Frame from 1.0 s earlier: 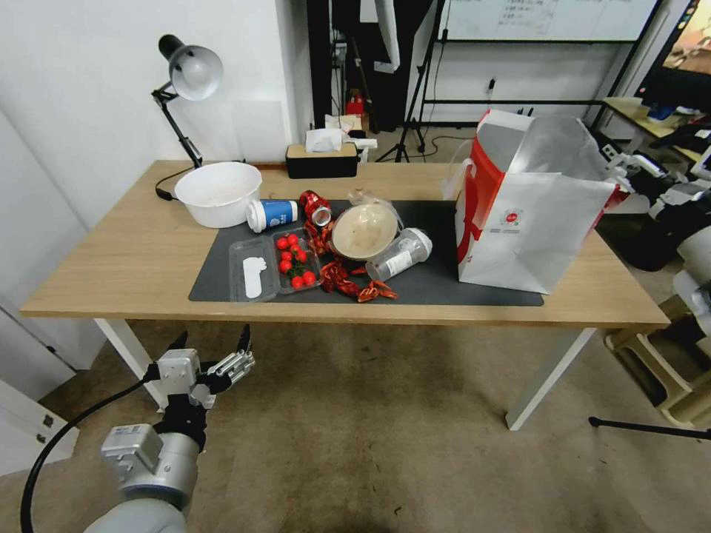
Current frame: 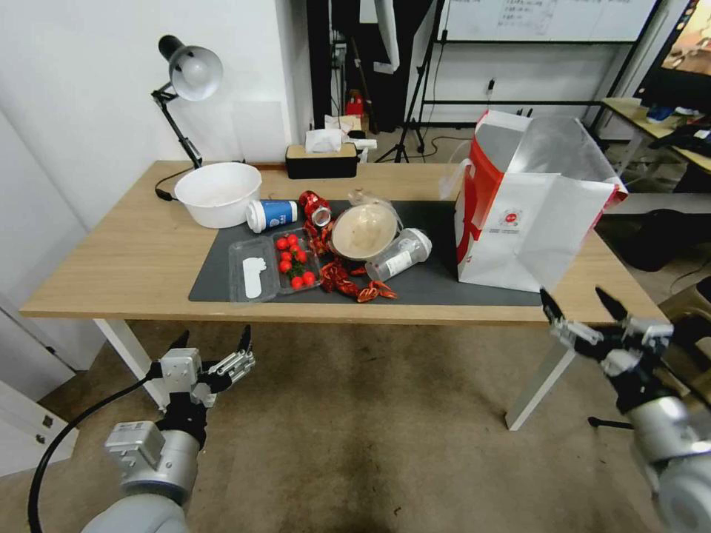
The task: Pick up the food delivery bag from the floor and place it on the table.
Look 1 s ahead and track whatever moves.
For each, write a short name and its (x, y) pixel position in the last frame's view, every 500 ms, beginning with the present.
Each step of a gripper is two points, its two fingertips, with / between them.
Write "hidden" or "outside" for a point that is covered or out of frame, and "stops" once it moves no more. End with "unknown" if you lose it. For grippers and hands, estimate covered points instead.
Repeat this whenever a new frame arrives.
robot's right gripper: (598, 286)/(544, 288) (588, 328)/(537, 326) (578, 328)/(528, 325)

